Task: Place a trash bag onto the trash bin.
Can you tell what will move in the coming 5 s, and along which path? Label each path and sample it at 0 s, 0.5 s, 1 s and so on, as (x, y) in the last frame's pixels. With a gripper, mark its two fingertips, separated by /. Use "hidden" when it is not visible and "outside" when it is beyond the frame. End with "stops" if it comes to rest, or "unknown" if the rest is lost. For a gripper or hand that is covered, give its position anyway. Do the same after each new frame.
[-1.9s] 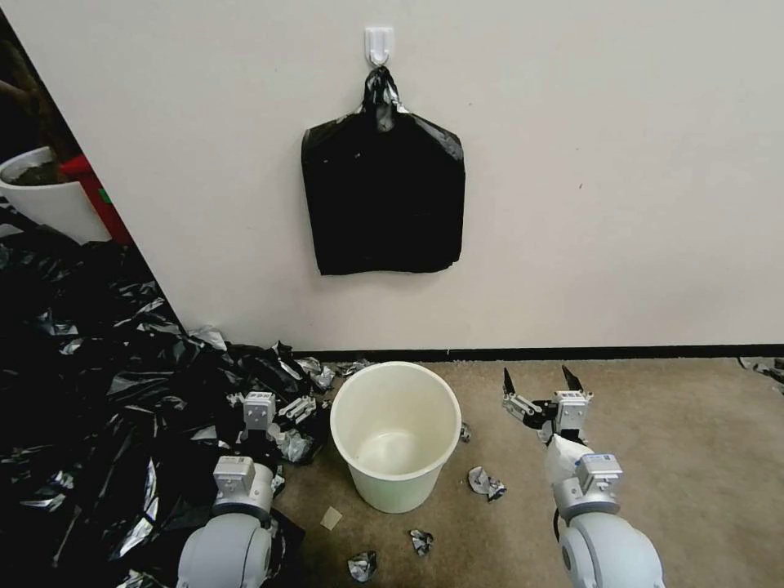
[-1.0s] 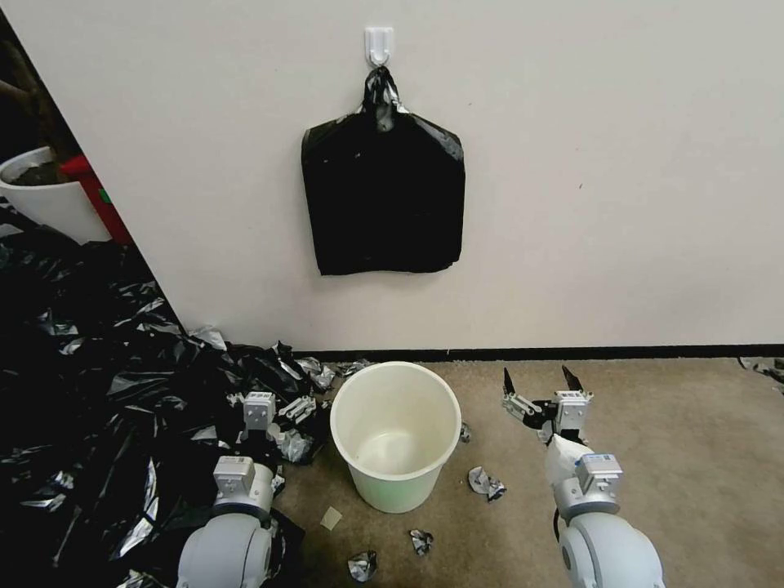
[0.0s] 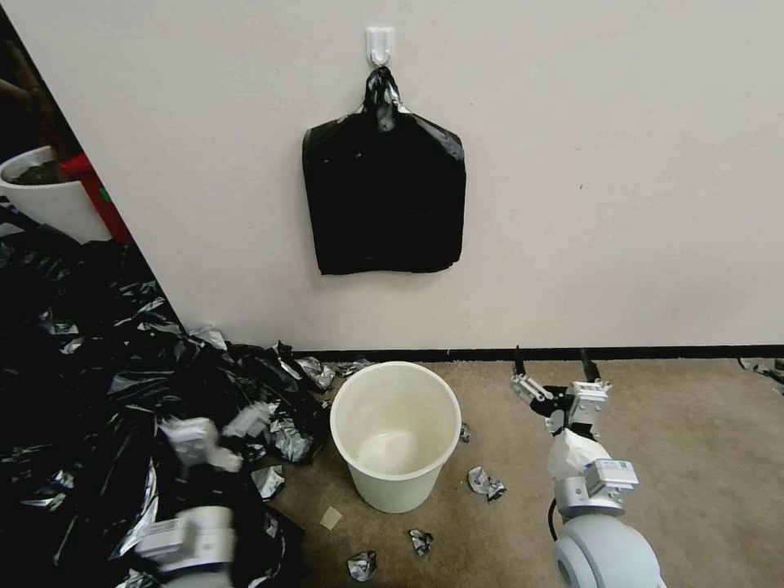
robot's left gripper: (187, 381)/(256, 369) (179, 351)/(255, 355) (162, 370)/(237, 368) (155, 369)/(230, 366) (125, 381)/(204, 372) (116, 382)/(197, 371) (114, 383)/(195, 372) (114, 385)/(194, 373) (118, 388)/(198, 376) (118, 391)/(197, 379) (125, 394)/(202, 381)
robot's right gripper: (582, 352)/(519, 347) (574, 341)/(511, 337) (486, 286)/(432, 295) (423, 271)/(375, 279) (354, 159)/(309, 148) (381, 127)/(338, 107) (390, 131)/(353, 105) (387, 116)/(358, 92) (389, 105)/(379, 96) (377, 99)/(377, 99) (361, 120)/(361, 120)

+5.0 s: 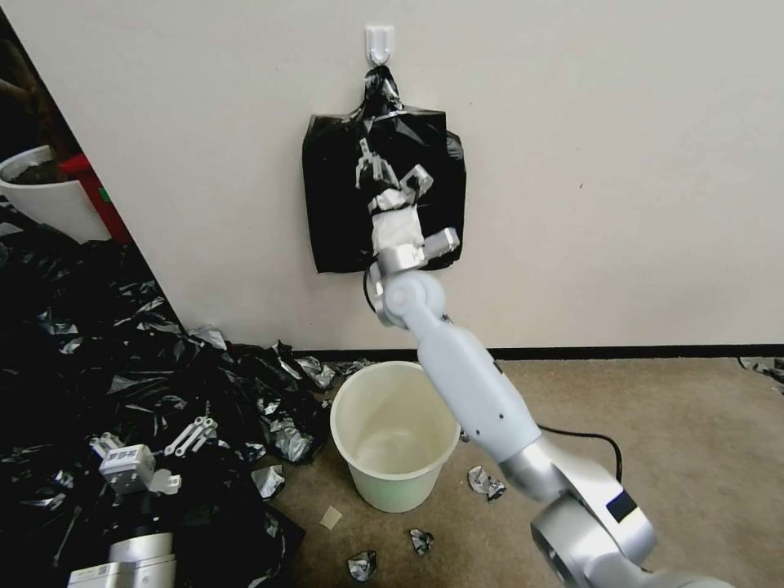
robot's left gripper: (125, 394)/(202, 381) (124, 392)/(201, 380) (119, 389)/(196, 377) (117, 395)/(195, 383) (107, 396)/(189, 383) (111, 396)/(191, 383) stops
robot's right gripper: (361, 120)/(361, 120) (354, 212)/(354, 212) (361, 271)/(361, 271) (371, 167)/(357, 162) (373, 128)/(338, 115) (376, 134)/(338, 119) (383, 139)/(347, 121) (383, 120)/(347, 101) (390, 113)/(361, 89) (379, 101)/(367, 91) (381, 98)/(380, 98)

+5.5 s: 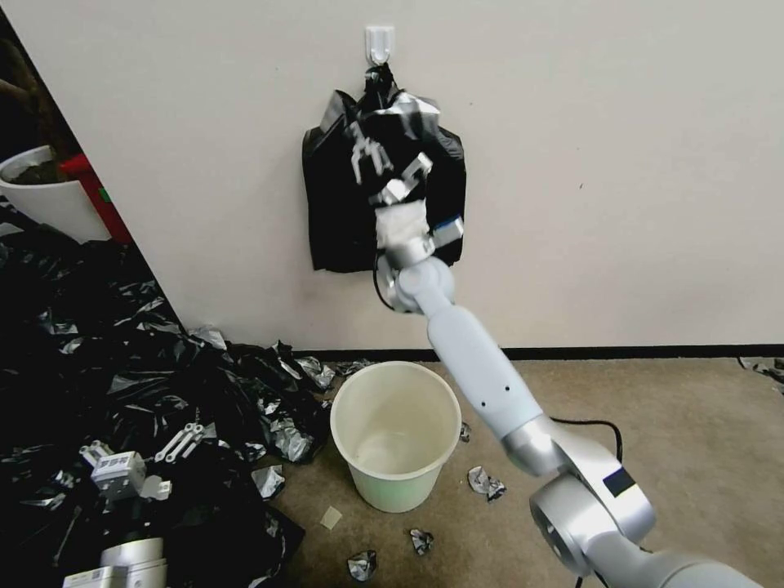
robot's left gripper: (114, 402)/(192, 389) (116, 402)/(192, 389) (111, 397)/(189, 384) (135, 299)/(215, 307) (205, 165)/(264, 214) (253, 155)/(292, 209) (302, 148)/(328, 208) (320, 155)/(337, 198) (324, 168)/(329, 176) (327, 188)/(327, 188) (335, 185)/(336, 185)
robot's right gripper: (348, 97)/(348, 97) (324, 197)/(324, 198) (332, 291)/(332, 291) (341, 251)/(341, 251) (320, 239)/(320, 239) (306, 242)/(306, 243) (307, 238)/(307, 239) (309, 237)/(309, 237) (332, 236)/(332, 236) (449, 232)/(420, 242) (410, 127)/(359, 183)

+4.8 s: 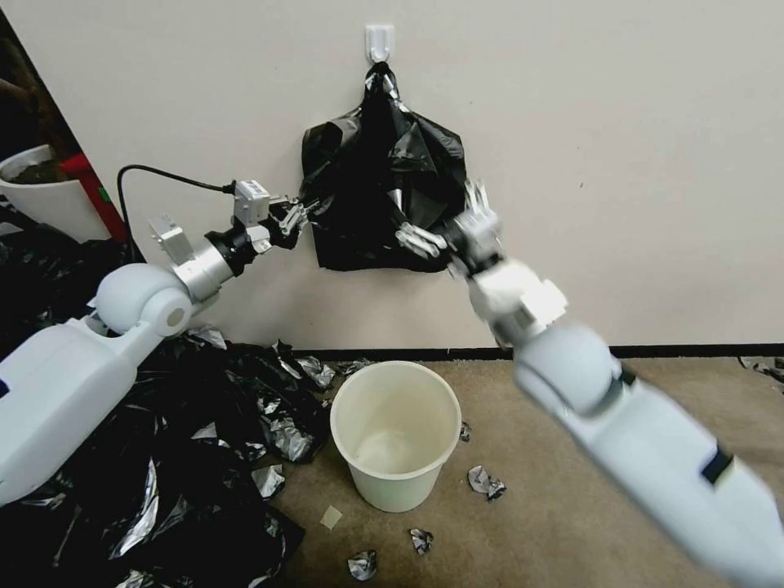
black trash bag: (382, 190) (382, 190) (380, 190) (379, 191) (378, 191) (377, 191) (375, 192) (377, 193) (377, 201) (369, 232) (370, 313)
robot's left gripper: (333, 190)/(333, 190) (338, 182)/(338, 182) (340, 179)/(340, 179) (337, 178)/(337, 179) (339, 179)/(339, 179) (338, 174)/(338, 174) (337, 172)/(337, 172) (331, 173)/(331, 173) (326, 181)/(327, 181) (294, 234)/(294, 234) (301, 267)/(301, 267)
robot's right gripper: (436, 160)/(385, 194) (403, 154)/(372, 211) (411, 179)/(394, 219) (416, 204)/(408, 221) (415, 192)/(396, 228) (411, 193)/(385, 250) (416, 197)/(396, 237) (422, 196)/(417, 204) (403, 189)/(403, 189) (413, 268)/(412, 268) (428, 302)/(428, 302)

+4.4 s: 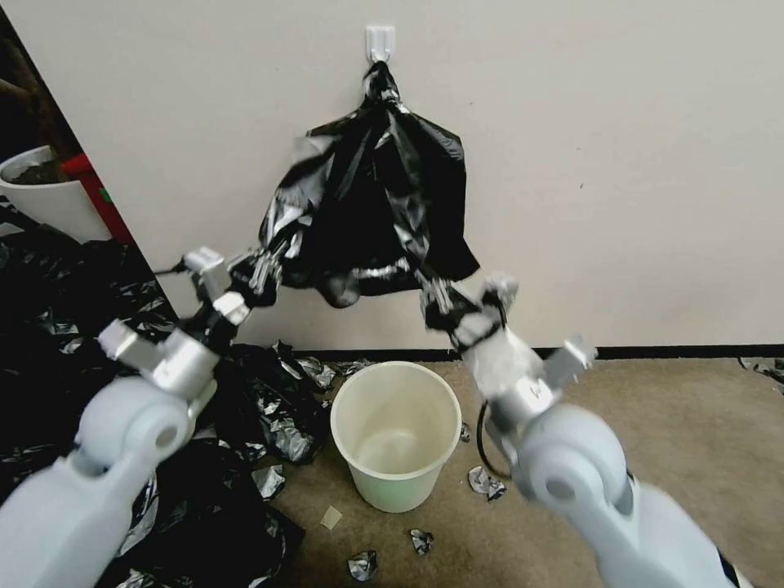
black trash bag: (369, 216) (370, 297) (373, 360) (384, 363) (397, 395) (396, 410) (394, 426) (394, 437) (395, 448) (397, 458) (394, 464)
robot's left gripper: (298, 222)/(299, 222) (297, 262)/(297, 262) (321, 295)/(321, 295) (343, 325)/(343, 325) (355, 384)/(355, 384) (345, 407)/(345, 407) (345, 439)/(345, 439) (325, 457)/(325, 457) (327, 463)/(328, 463) (326, 463)/(330, 463) (305, 481)/(338, 486)
robot's right gripper: (408, 254)/(408, 254) (425, 296)/(425, 296) (436, 334)/(436, 334) (437, 346)/(437, 346) (453, 405)/(452, 405) (451, 441)/(451, 441) (455, 462)/(455, 462) (453, 482)/(452, 482) (460, 474)/(460, 474) (470, 479)/(461, 480) (495, 509)/(454, 519)

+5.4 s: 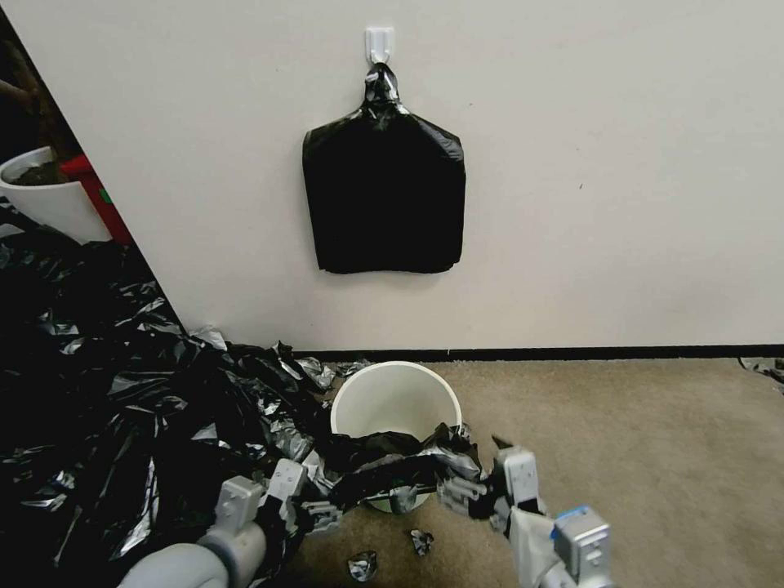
black trash bag: (391, 467) (390, 468) (390, 468) (356, 458) (322, 447) (331, 439) (340, 430) (347, 423) (350, 421) (355, 423) (358, 421)
pale green plastic trash bin: (394, 435) (394, 435) (394, 435) (386, 435) (377, 435) (387, 431) (396, 428) (403, 425) stops
robot's left gripper: (296, 477)/(345, 498) (273, 423)/(323, 447) (169, 346)/(236, 345) (157, 356)/(225, 349) (158, 365)/(226, 353) (166, 370)/(233, 357) (132, 378)/(200, 360) (91, 365)/(162, 347) (92, 371)/(162, 351) (129, 374)/(194, 357) (255, 390)/(302, 378)
robot's right gripper: (492, 432)/(431, 449) (451, 362)/(400, 377) (414, 350)/(384, 378) (396, 361)/(382, 376) (411, 387)/(408, 389) (445, 390)/(442, 391) (452, 336)/(426, 349) (343, 385)/(290, 414) (354, 379)/(310, 411) (366, 377)/(341, 394) (384, 388)/(384, 388)

